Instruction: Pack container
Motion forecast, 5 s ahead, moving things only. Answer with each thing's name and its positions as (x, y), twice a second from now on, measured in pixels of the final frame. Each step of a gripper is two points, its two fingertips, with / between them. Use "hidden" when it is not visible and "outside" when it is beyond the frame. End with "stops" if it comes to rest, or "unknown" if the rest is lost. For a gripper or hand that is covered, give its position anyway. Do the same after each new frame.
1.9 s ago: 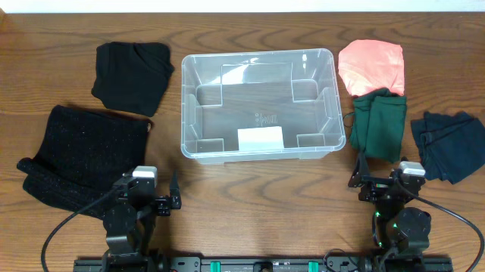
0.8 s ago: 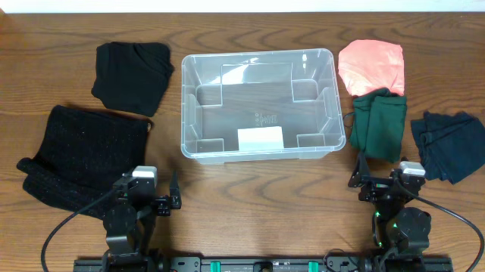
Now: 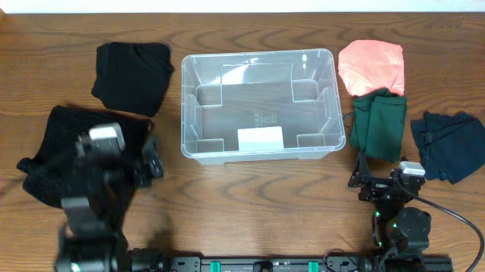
large black knit garment: (86, 159) (86, 159) (86, 159) (86, 159) (86, 159) (86, 159) (86, 159) (86, 159) (89, 149) (106, 104) (144, 67)
small black folded garment: (133, 78) (133, 78) (133, 78) (133, 78) (133, 78) (133, 78) (133, 78) (133, 78) (134, 77) (139, 74) (142, 72)
robot's left gripper: (105, 140)/(150, 134) (94, 144)/(139, 136) (90, 157)/(132, 147) (98, 154)/(137, 153) (101, 153)/(138, 160) (107, 155)/(142, 161) (102, 160)/(135, 166) (112, 162)/(120, 163) (110, 155)/(113, 155) (102, 105)/(105, 105) (141, 48)/(144, 49)

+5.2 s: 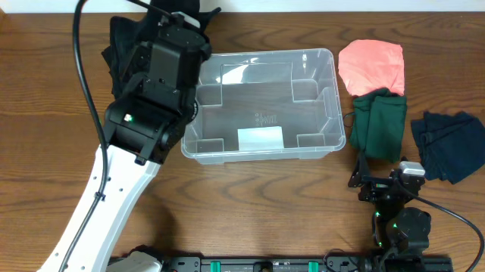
large black knit garment: (159, 53) (199, 51) (212, 64) (239, 81) (270, 99) (277, 98) (281, 90) (240, 82) (219, 84) (225, 88) (231, 88)
clear plastic bin: (262, 105) (262, 105) (262, 105) (262, 105) (262, 105) (262, 105) (262, 105) (261, 103) (257, 101) (256, 99) (256, 96)
robot's left gripper: (148, 47)/(151, 48) (195, 59)/(198, 60) (219, 63)/(222, 64) (218, 64)/(220, 66) (269, 89)/(271, 91) (278, 81)/(279, 84) (283, 70)/(285, 72) (225, 62)/(227, 64) (202, 76)/(205, 76) (235, 78)/(238, 77) (239, 84)/(241, 84)

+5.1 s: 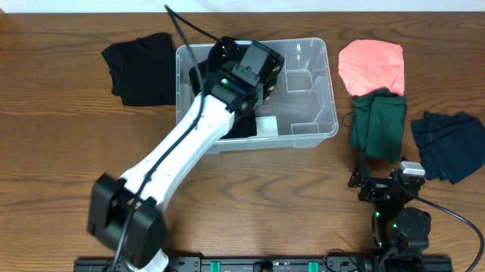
large black knit garment: (232, 88) (219, 75) (210, 67) (232, 77) (260, 79) (261, 81) (263, 85) (264, 86) (272, 91) (280, 96) (281, 95)
robot's left gripper: (235, 84)/(237, 84) (191, 71)/(194, 71) (220, 73)/(222, 73) (261, 91)/(263, 91) (279, 99)/(282, 99) (270, 99)/(288, 103) (277, 54)/(288, 57) (289, 82)/(297, 85) (303, 105)/(310, 108) (285, 83)/(295, 86) (302, 74)/(312, 78)

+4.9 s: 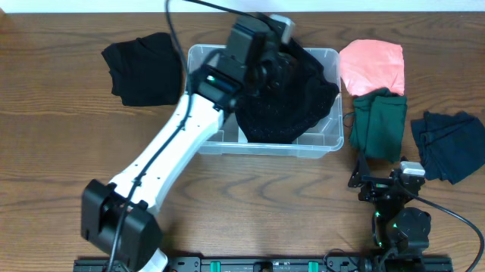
large black knit garment: (283, 94) (278, 95) (274, 93) (270, 92) stops
small black folded garment: (143, 71) (143, 71) (143, 71) (143, 71) (143, 71) (143, 71) (141, 72) (128, 83) (115, 93) (111, 96) (111, 96)
robot's left gripper: (289, 63)/(300, 66) (312, 105)/(321, 109) (290, 106)/(299, 109) (217, 34)/(250, 41) (110, 74)/(138, 59) (128, 80)/(148, 66) (147, 72)/(165, 62) (139, 96)/(155, 87) (104, 124)/(118, 114) (90, 100)/(111, 98) (116, 106)/(138, 116)

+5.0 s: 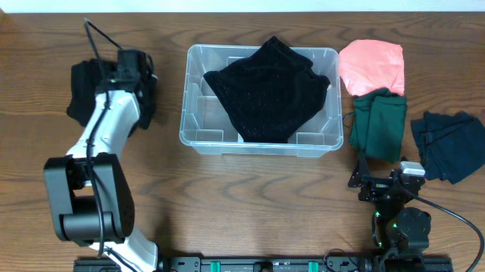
small black folded garment: (111, 96) (113, 96) (114, 96) (113, 95) (125, 95) (185, 87) (226, 76) (239, 57) (237, 89) (235, 101) (230, 102)
robot's left gripper: (116, 107)/(139, 118) (113, 110)/(135, 124) (108, 106)/(136, 125) (114, 113)/(132, 122) (118, 122)/(124, 124) (136, 60)/(143, 62) (209, 69)/(214, 72) (217, 29)/(222, 33) (219, 111)/(222, 115) (211, 124)/(215, 129) (197, 61)/(225, 77)

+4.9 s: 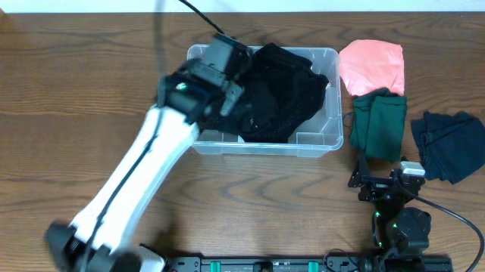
robot's left gripper: (200, 68)/(226, 84) (223, 69)/(239, 79) (229, 99)/(241, 106) (173, 62)/(201, 72) (63, 67)/(111, 57) (52, 74)/(100, 60) stops
robot's right gripper: (361, 153)/(400, 158) (361, 153)/(400, 158) (360, 153)/(400, 158) (361, 153)/(400, 158) (361, 153)/(400, 158) (361, 150)/(399, 156) (366, 148)/(400, 157) (423, 148)/(461, 174) (432, 118)/(476, 146) (399, 110)/(441, 125) (479, 137)/outside

